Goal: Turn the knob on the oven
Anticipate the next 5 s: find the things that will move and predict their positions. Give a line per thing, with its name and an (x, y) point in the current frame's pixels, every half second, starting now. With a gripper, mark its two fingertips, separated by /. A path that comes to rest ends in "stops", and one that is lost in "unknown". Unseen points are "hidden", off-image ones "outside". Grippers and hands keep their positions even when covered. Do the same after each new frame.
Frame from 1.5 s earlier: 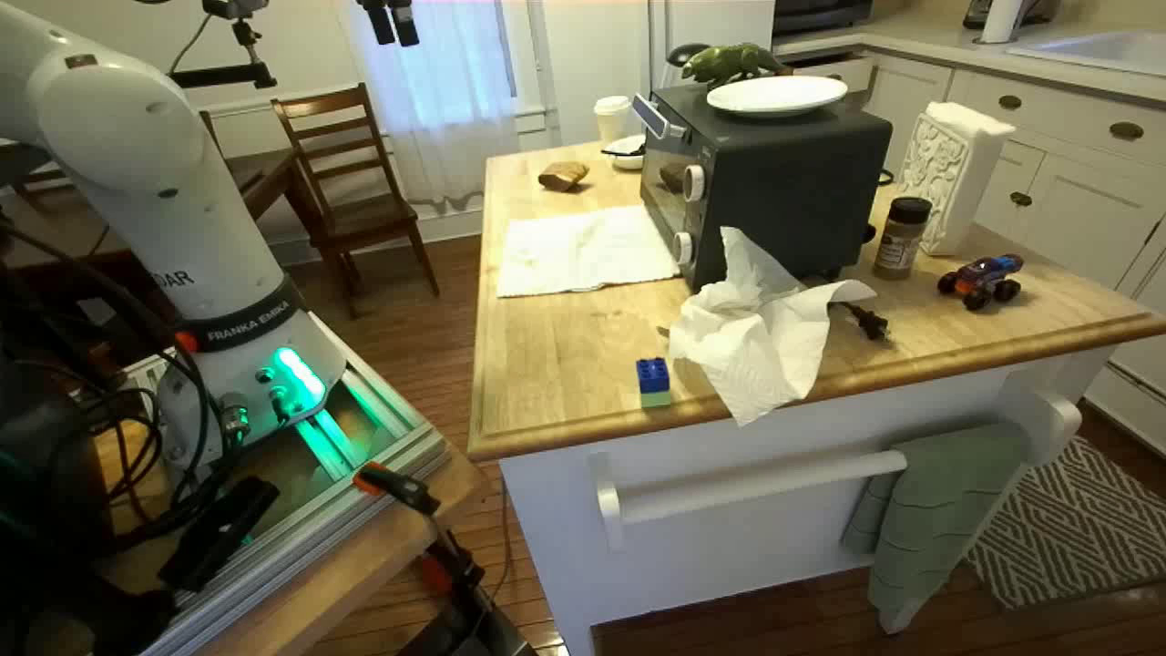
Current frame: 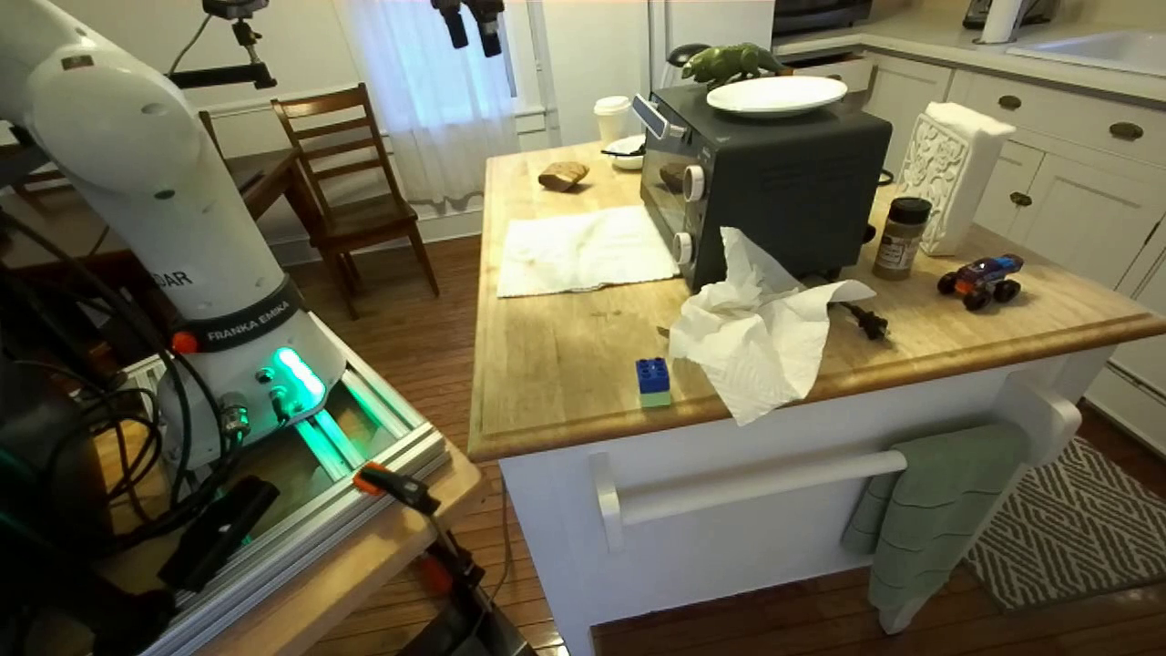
gripper: (495, 55)/(466, 48) (577, 79)/(542, 67) (621, 114)/(583, 99) (654, 110)/(612, 98) (677, 118)/(641, 108) (693, 154)/(666, 145) (695, 178)/(673, 166) (716, 183)/(693, 171) stops

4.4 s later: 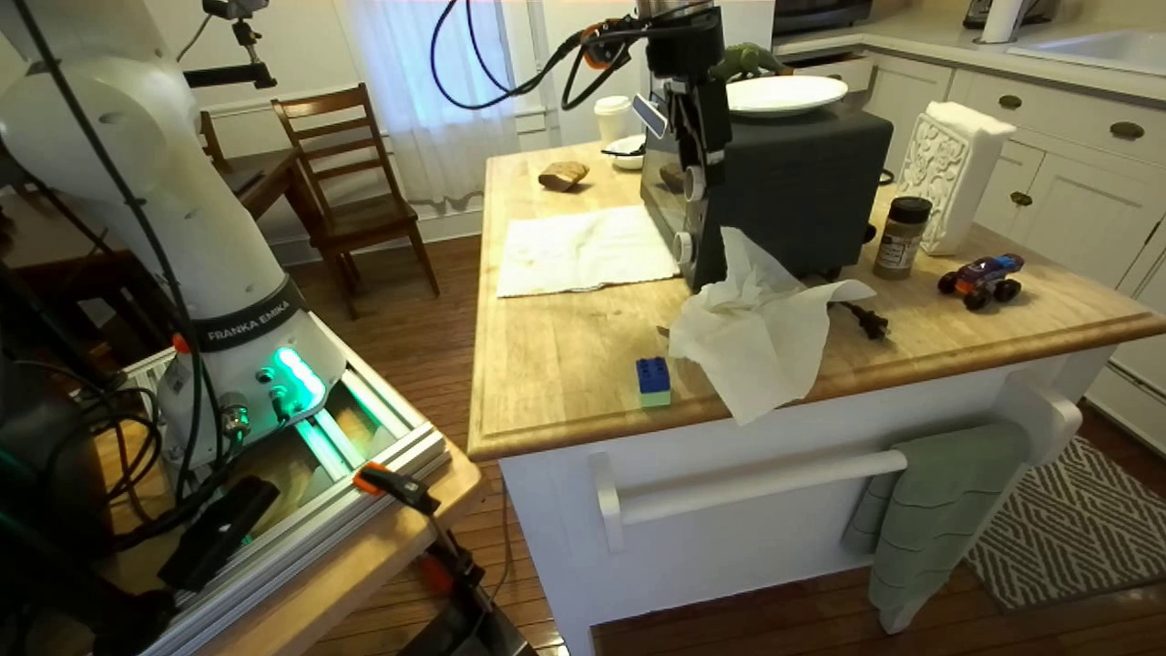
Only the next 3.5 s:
gripper: (715, 184)/(693, 172) (717, 182)/(695, 170) (719, 179)/(698, 167) (720, 179)/(698, 167) (723, 177)/(702, 165) (724, 177)/(704, 165) (719, 141)/(694, 132) (643, 79)/(619, 68)

